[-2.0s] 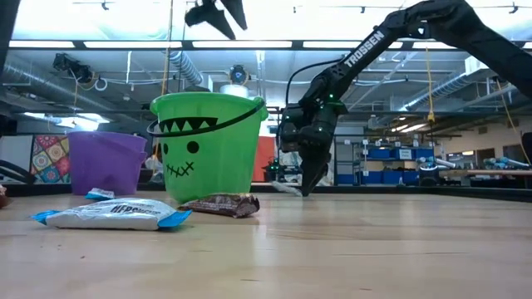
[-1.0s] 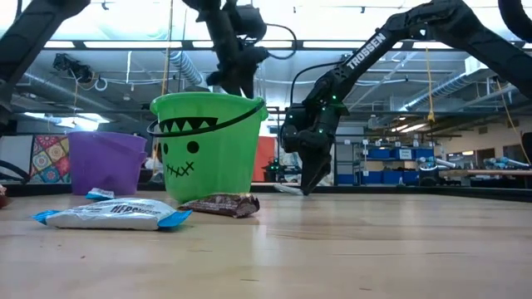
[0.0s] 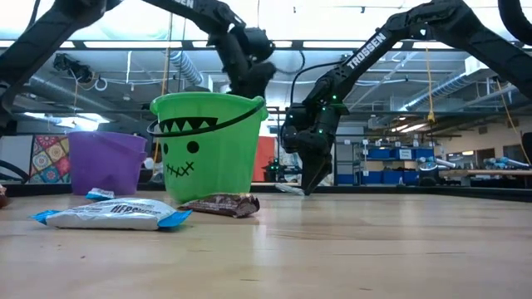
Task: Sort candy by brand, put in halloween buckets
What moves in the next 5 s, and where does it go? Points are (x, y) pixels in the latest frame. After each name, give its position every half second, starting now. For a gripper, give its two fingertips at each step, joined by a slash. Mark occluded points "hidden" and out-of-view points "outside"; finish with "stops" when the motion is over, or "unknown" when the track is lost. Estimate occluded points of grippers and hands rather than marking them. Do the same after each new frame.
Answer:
white and blue candy bar: (290, 189) (294, 192) (294, 193) (293, 193) (293, 193) (293, 193) (293, 193) (294, 193) (296, 193) (297, 175) (292, 86)
robot's left gripper: (256, 119)/(264, 114) (250, 28)/(258, 16) (224, 25)/(233, 16) outside outside outside outside stops
robot's right gripper: (302, 188)/(306, 194) (306, 185)/(310, 192) (297, 124)/(295, 128) (308, 178)/(306, 181) (302, 189)/(301, 192) (287, 168)/(288, 171) (291, 184)/(293, 189) (291, 188)/(293, 194) (295, 194)/(296, 195) (296, 176)/(296, 176) (284, 75)/(284, 75)

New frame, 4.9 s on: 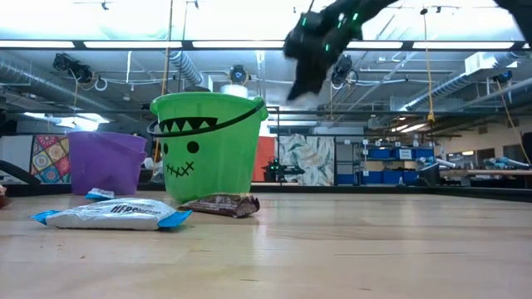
white and blue candy bar: (297, 103) (275, 16) (288, 10) (301, 3) (321, 75) (346, 198) stops
robot's right gripper: (286, 97)/(286, 97) (278, 15)/(278, 15) outside outside outside (312, 6)/(312, 7) (351, 98)/(350, 99) (351, 141)/(350, 142) (352, 155)/(348, 163) (365, 191)/(361, 193) (355, 205)/(353, 206)

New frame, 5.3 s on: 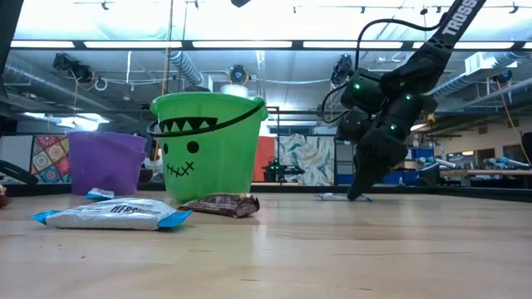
white and blue candy bar: (343, 198) (333, 163) (325, 122) (326, 69) (329, 59) (331, 56) (331, 56) (331, 56) (331, 56) (332, 54) (309, 49)
robot's left gripper: outside outside (275, 0)/outside (284, 12)/outside (288, 39)/(301, 23) (298, 46)/(310, 30) (308, 49)/(321, 32) (319, 56)/(332, 38) (327, 52)/(330, 49) (329, 51)/(330, 48) (301, 46)/(303, 44)
robot's right gripper: (356, 207)/(354, 208) (349, 195)/(349, 195) (331, 119)/(331, 119) (330, 67)/(330, 67) (335, 59)/(335, 59) (336, 57)/(336, 57) (336, 56)/(336, 56) (336, 56)/(336, 56) (336, 56)/(336, 56) (337, 53)/(337, 54) (354, 27)/(356, 27)

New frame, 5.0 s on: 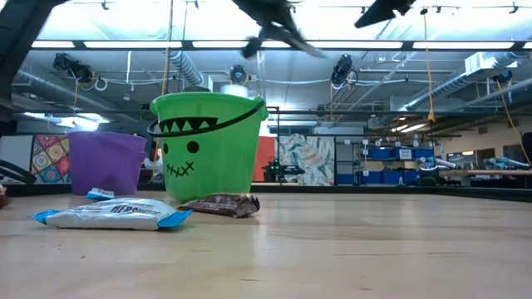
white and blue candy bar: (309, 49) (218, 45) (142, 63) (109, 104) hidden hidden hidden hidden hidden hidden hidden
robot's left gripper: (301, 46)/(303, 44) (171, 21)/(173, 20) (135, 70)/(137, 69) (104, 98)/(107, 98) (100, 102)/(113, 105) (212, 23)/(221, 9) (162, 25)/(165, 9) (107, 84)/(98, 79) (14, 102)/outside outside outside
robot's right gripper: (354, 27)/(356, 27) (370, 35)/(373, 36) (367, 36)/(370, 38) (367, 35)/(369, 37) (365, 32)/(368, 35) (364, 32)/(366, 36) (354, 32)/(355, 38) (347, 40)/(349, 47) (348, 35)/(349, 43) stops

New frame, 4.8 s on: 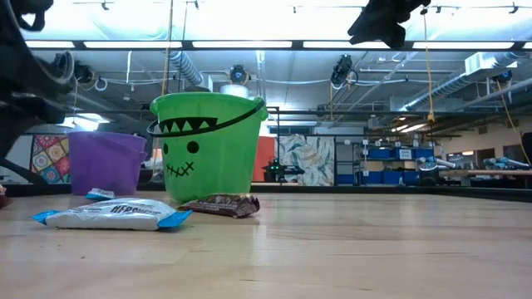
red-orange wrapped candy: (2, 196) (2, 196) (24, 141) (46, 85) (68, 30) hidden hidden hidden (219, 57) hidden hidden
robot's left gripper: outside outside outside outside (49, 42)/(44, 32) outside outside outside (221, 55)/(225, 50) (217, 81)/(230, 71) (161, 79)/(174, 63)
robot's right gripper: (348, 34)/(349, 43) (346, 30)/(348, 40) (344, 27)/(346, 38) (345, 23)/(346, 34) (345, 23)/(346, 33) (344, 28)/(346, 36) (345, 27)/(345, 35) (346, 27)/(345, 35) (351, 31)/(351, 39) (360, 39)/(359, 47) (360, 39)/(359, 47)

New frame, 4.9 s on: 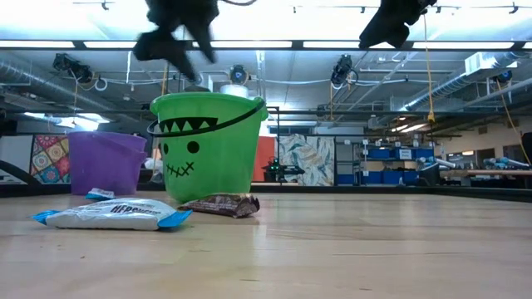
white Hershey's candy bar: (112, 215) (112, 215) (108, 216) (100, 218) (92, 219) (84, 221) (98, 221) stops
robot's left gripper: (196, 80)/(213, 63) (112, 76)/(111, 62) (85, 116)/(60, 115) (93, 171)/(54, 184) (100, 186)/(62, 201) (91, 194)/(62, 204) (86, 197)/(85, 197) (79, 191)/(79, 191) (94, 138)/(94, 138) (72, 167)/(52, 174) (101, 166)/(66, 181)
robot's right gripper: (360, 39)/(359, 47) (358, 40)/(357, 47) (358, 42)/(357, 49) (356, 39)/(356, 47) (356, 36)/(356, 45) (354, 33)/(354, 43) (353, 36)/(354, 45) (352, 36)/(354, 45) (356, 22)/(355, 32) (361, 9)/(359, 21) (354, 3)/(352, 14)

